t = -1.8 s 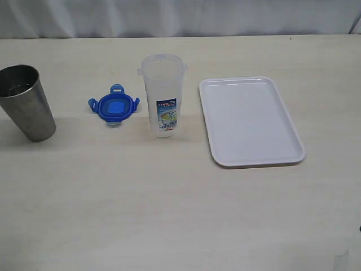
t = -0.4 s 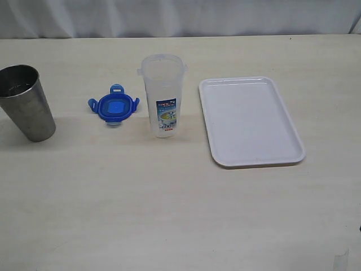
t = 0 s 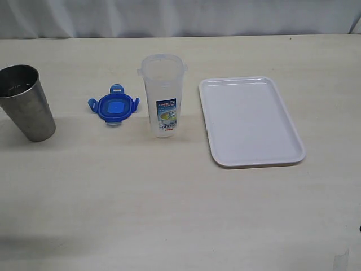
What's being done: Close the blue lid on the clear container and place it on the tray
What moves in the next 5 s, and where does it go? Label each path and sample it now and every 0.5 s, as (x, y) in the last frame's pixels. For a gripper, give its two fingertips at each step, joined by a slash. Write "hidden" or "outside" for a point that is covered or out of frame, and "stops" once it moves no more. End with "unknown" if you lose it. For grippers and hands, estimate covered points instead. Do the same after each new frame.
steel cup: (26, 103) (26, 103) (26, 103) (26, 103) (26, 103) (26, 103) (26, 103) (26, 103) (30, 101) (48, 82) (66, 63)
left gripper: outside (30, 102)/(5, 93) (43, 104)/(17, 90) (49, 97)/(24, 86) (54, 95)/(28, 85) (55, 96)/(29, 85) (55, 92)/(30, 83) (55, 88)/(32, 81) (53, 89)/(37, 83) (72, 71)/(56, 65) (91, 54)/(76, 48)

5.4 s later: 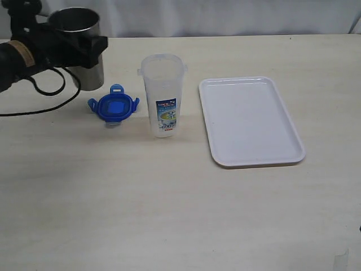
steel cup: (80, 47) (97, 41) (114, 35) (127, 32) (133, 32) (134, 30) (136, 30) (137, 29) stops
left gripper: (106, 40)/(92, 33) (123, 35)/(110, 29) (141, 31)/(128, 24) (154, 30)/(140, 21) (160, 33)/(144, 20) (161, 37)/(144, 17) (160, 42)/(142, 15) (160, 47)/(141, 14) (160, 48)/(140, 13) stops

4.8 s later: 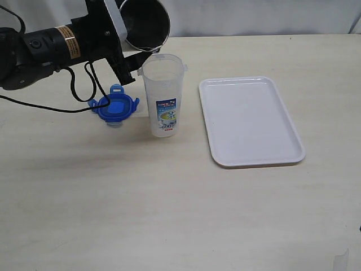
steel cup: (139, 30) (140, 30) (140, 30) (140, 30) (141, 30) (141, 30) (141, 30) (141, 30) (140, 27) (123, 24) (83, 35)
left gripper: (159, 50)/(139, 12) (157, 50)/(139, 11) (157, 51)/(139, 11) (156, 51)/(139, 11) (155, 51)/(139, 11) (155, 51)/(139, 11) (154, 51)/(139, 11) (153, 52)/(140, 11) (153, 46)/(140, 9) (147, 28)/(130, 11) (105, 27)/(91, 21)

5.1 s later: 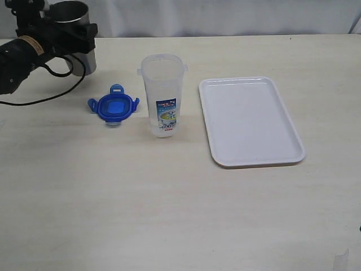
steel cup: (75, 37) (78, 46) (81, 39) (80, 40) stops
left gripper: (96, 27)/(83, 23) (99, 37)/(86, 32) (100, 30)/(87, 27) (100, 31)/(87, 27) (100, 32)/(87, 28) (100, 36)/(85, 30) (100, 39)/(82, 32) (100, 43)/(80, 34) (95, 55)/(77, 50) (82, 48)/(65, 44) (65, 28)/(46, 24)

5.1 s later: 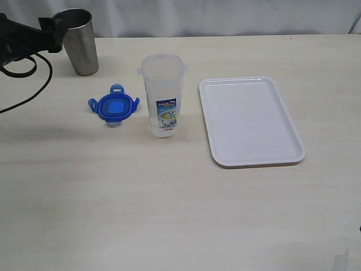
left gripper: (62, 24)/(43, 20) (50, 27)/(27, 10) (41, 30)/(19, 38) (86, 93)/(86, 82) (95, 104)/(106, 89) (100, 106)/(111, 92) (105, 110)/(118, 96) (104, 108)/(117, 94) (104, 107)/(117, 94) (104, 106)/(117, 94) (106, 104)/(116, 95)

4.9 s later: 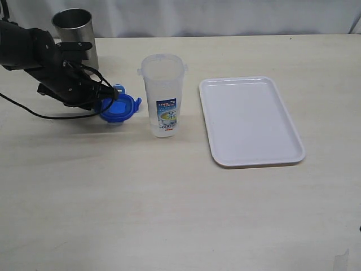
blue lid: (117, 107) (114, 111) (107, 102) (103, 73) (129, 46) (147, 32) (146, 20) (150, 18) (155, 20) (153, 15) (153, 14)
left gripper: (105, 105)/(117, 94) (107, 103)/(115, 97) (103, 91)/(109, 86) (102, 64)/(108, 60) (124, 52)/(129, 48) (135, 40)/(139, 35) (133, 25)/(135, 19) (138, 21)/(141, 15) (144, 20)/(146, 14) (141, 17)/(144, 11) (141, 17)/(143, 11)

